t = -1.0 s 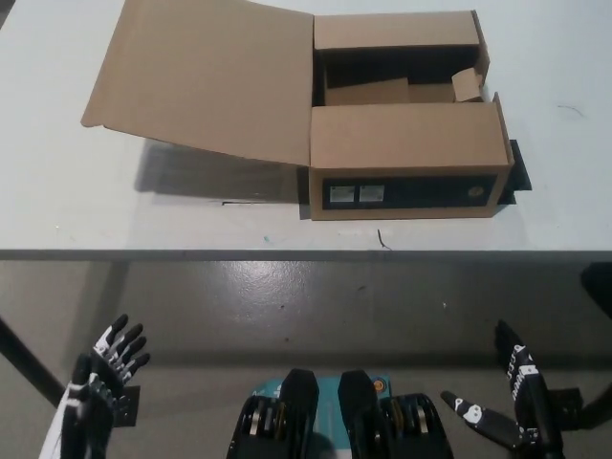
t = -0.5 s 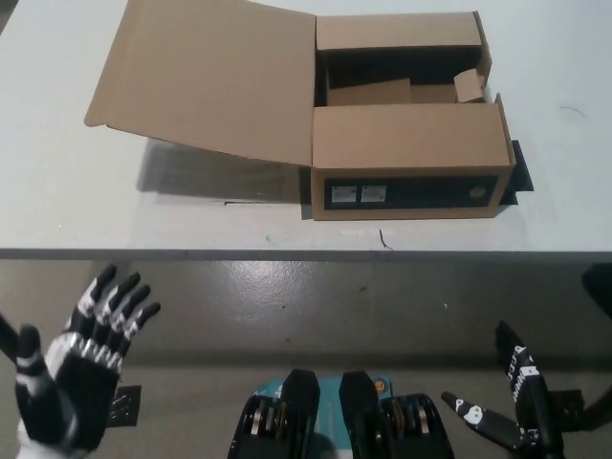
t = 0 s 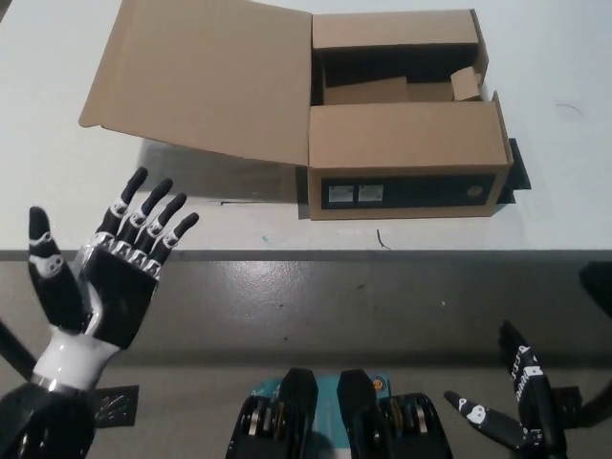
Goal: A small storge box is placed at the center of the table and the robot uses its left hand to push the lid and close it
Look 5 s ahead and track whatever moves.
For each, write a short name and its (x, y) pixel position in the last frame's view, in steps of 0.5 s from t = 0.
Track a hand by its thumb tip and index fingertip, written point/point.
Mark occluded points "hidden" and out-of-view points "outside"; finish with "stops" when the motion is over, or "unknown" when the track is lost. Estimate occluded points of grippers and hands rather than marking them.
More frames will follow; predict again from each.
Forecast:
brown cardboard box lid: (209, 77) (209, 77) (209, 77) (209, 77) (209, 75) (208, 69) (208, 70) (241, 69) (326, 56) (406, 83) (417, 86)
left robot hand: (36, 209)/(143, 170) (65, 209)/(164, 186) (56, 191)/(156, 168) (55, 182)/(152, 159) (61, 173)/(151, 153) (65, 120)/(153, 102) (93, 97)/(176, 83) (142, 66)/(220, 56) (194, 4)/(276, 3) (357, 13)/(395, 44) (389, 17)/(416, 49)
right robot hand: (447, 394)/(505, 322) (449, 390)/(510, 320) (449, 390)/(511, 319) (449, 390)/(511, 319) (449, 390)/(511, 319) (449, 389)/(511, 318) (448, 387)/(510, 316) (445, 384)/(507, 313) (444, 382)/(506, 309) (437, 379)/(498, 305) (438, 376)/(499, 300)

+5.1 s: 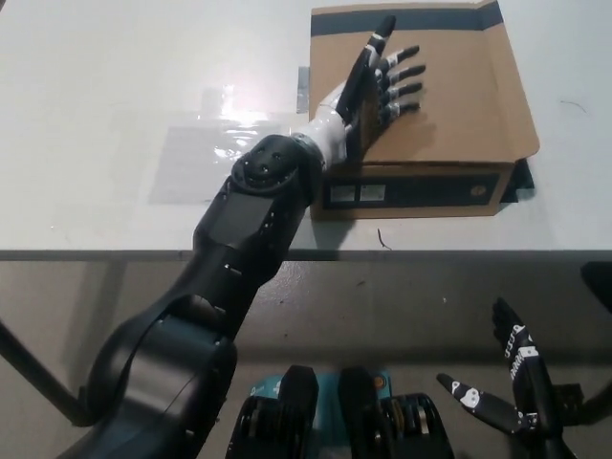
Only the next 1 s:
brown cardboard box lid: (417, 86) (420, 74) (416, 76)
left robot hand: (391, 17)/(417, 49) (316, 0)/(375, 0) (160, 94)/(227, 70)
right robot hand: (439, 376)/(499, 299) (440, 383)/(500, 307) (441, 389)/(501, 314)

